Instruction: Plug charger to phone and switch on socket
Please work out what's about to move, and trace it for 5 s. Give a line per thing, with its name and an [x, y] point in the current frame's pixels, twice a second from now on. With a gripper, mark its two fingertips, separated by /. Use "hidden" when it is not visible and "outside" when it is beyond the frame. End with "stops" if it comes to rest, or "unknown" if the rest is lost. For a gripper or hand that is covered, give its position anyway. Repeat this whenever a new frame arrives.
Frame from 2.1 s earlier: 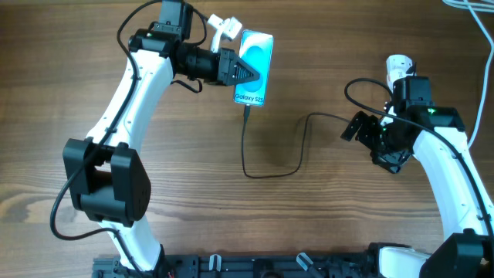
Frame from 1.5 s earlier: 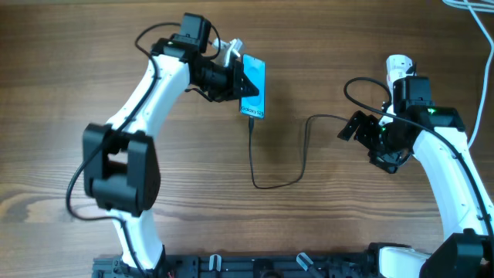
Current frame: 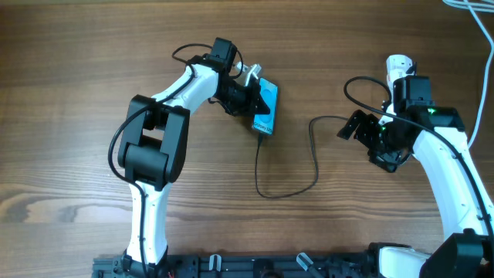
robot's left gripper: [269, 112]/[269, 112] [265, 112]/[266, 112] [263, 113]/[268, 111] [255, 113]/[275, 108] [245, 112]/[273, 107] [216, 111]/[247, 105] [147, 62]/[186, 48] stops
robot's right gripper: [340, 134]/[370, 157] [340, 133]/[370, 156] [340, 132]/[370, 155] [340, 133]/[370, 156] [340, 139]/[370, 161] [339, 142]/[370, 162] [379, 101]/[412, 126] [462, 92]/[485, 129] [450, 86]/[470, 118] [419, 95]/[438, 124] [422, 91]/[440, 120]

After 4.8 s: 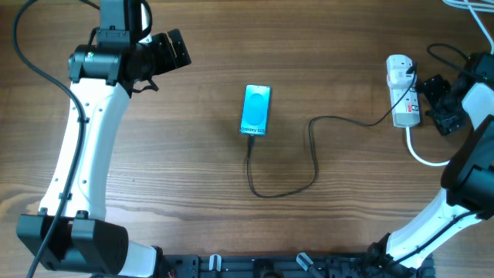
robot's right gripper: [421, 93]/[439, 122] [418, 88]/[436, 117] [416, 87]/[434, 116] [415, 88]/[434, 116] [414, 88]/[434, 116] [410, 92]/[430, 120] [419, 110]/[443, 143] [387, 128]/[414, 157] [382, 132]/[409, 162] [380, 133]/[407, 163] [348, 108]/[381, 119]

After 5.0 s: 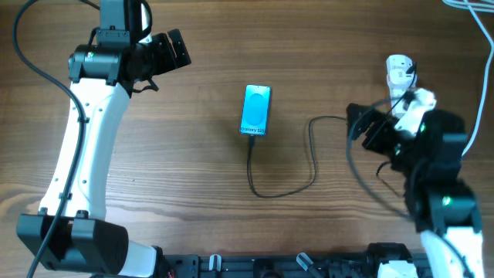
robot's right gripper: [348, 108]/[381, 119] [349, 131]/[384, 132] [355, 142]/[391, 136] [352, 144]/[389, 132] [354, 145]/[397, 129] [357, 141]/[402, 130] [347, 144]/[391, 134] [349, 146]/[393, 138] stops

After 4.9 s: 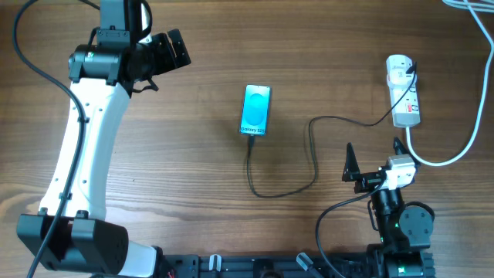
robot's left gripper: [146, 64]/[184, 50] [146, 64]/[184, 50] [146, 65]/[184, 51] [139, 96]/[179, 82] [137, 102]/[177, 88] [138, 118]/[178, 105] [138, 143]/[177, 131] [142, 149]/[180, 140] [142, 152]/[181, 149] [140, 153]/[180, 153] [138, 150]/[179, 151]

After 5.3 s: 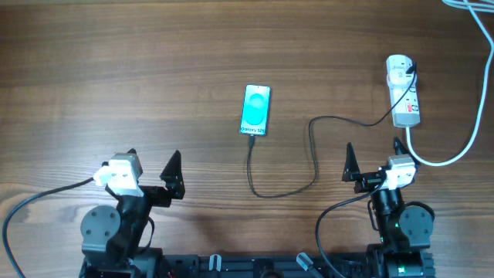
robot's left gripper: [136, 150]/[178, 151] [138, 147]/[179, 151] [135, 144]/[177, 148] [125, 135]/[169, 142] [119, 133]/[165, 142] [113, 133]/[161, 142] [120, 136]/[162, 137] [124, 149]/[163, 143] [126, 149]/[166, 146] stops

